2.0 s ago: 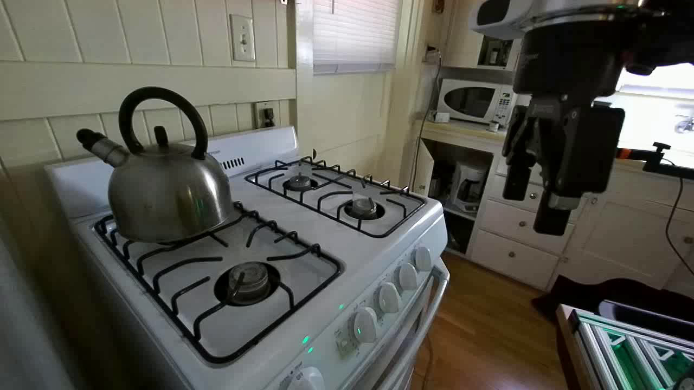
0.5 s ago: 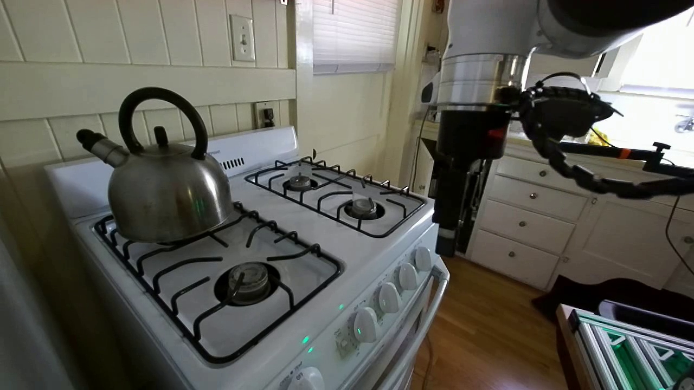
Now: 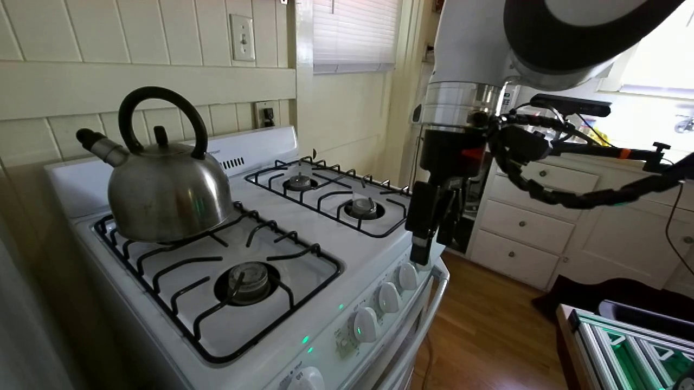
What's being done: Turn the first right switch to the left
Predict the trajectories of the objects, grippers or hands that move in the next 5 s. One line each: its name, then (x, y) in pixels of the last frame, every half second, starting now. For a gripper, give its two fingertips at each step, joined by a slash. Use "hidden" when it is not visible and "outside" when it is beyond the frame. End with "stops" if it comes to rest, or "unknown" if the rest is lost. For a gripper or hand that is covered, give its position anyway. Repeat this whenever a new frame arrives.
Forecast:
gripper: (442, 245)/(420, 263) (442, 245)/(420, 263) (443, 235)/(413, 248) (457, 239)/(426, 249) (442, 244)/(412, 251) (440, 243)/(410, 250) (441, 245)/(413, 255) (437, 248)/(411, 260) (434, 242)/(409, 255) (434, 247)/(415, 262) (429, 253)/(419, 262)

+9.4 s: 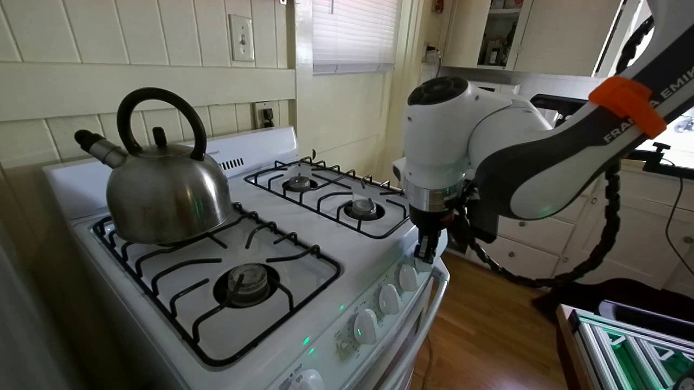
gripper: (429, 256)/(428, 261) (428, 255)/(428, 261) (428, 255)/(428, 261) (428, 255)/(428, 261) (428, 255)/(428, 261) (428, 254)/(428, 260) (428, 254)/(429, 260) (428, 247)/(430, 258) (425, 221)/(437, 256) (435, 225)/(449, 268) (439, 248)/(443, 291)

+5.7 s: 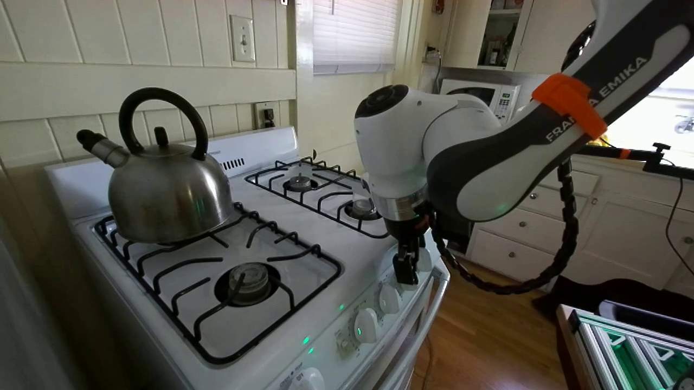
gripper: (419, 247)/(413, 281) (424, 240)/(413, 274) (426, 240)/(413, 271) (432, 240)/(414, 270) (436, 243)/(415, 269) (440, 243)/(415, 265) (456, 218)/(430, 232) (458, 222)/(432, 238) (452, 237)/(427, 254) (441, 246)/(416, 261) (440, 249)/(415, 264)

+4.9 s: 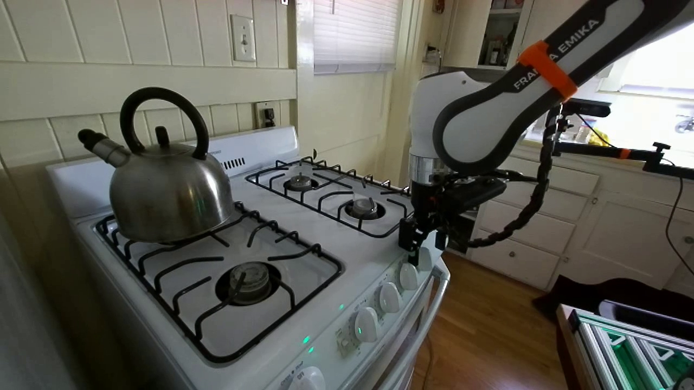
gripper: (439, 250)/(415, 264) (441, 249)/(418, 262) (431, 255)/(419, 262) (440, 248)/(416, 261) (441, 246)/(417, 262) (442, 251)/(422, 266) (436, 260)/(429, 266) stops

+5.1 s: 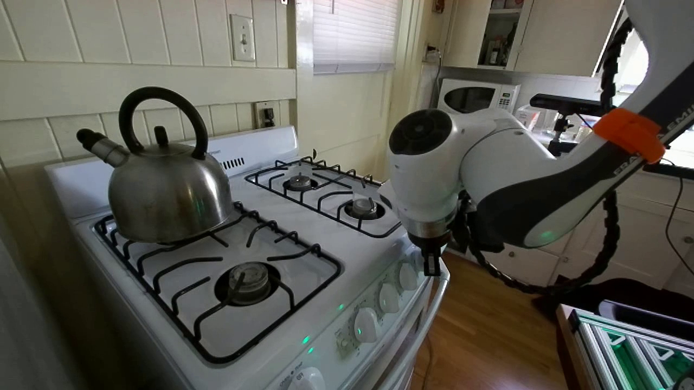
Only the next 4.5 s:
gripper: (431, 257)/(431, 265) (430, 257)/(432, 265) (430, 257)/(432, 265) (429, 253)/(432, 265) (427, 249)/(433, 276) (428, 254)/(429, 261) (429, 256)/(430, 265) (428, 257)/(433, 292) (428, 264)/(430, 310) (432, 277)/(425, 324)

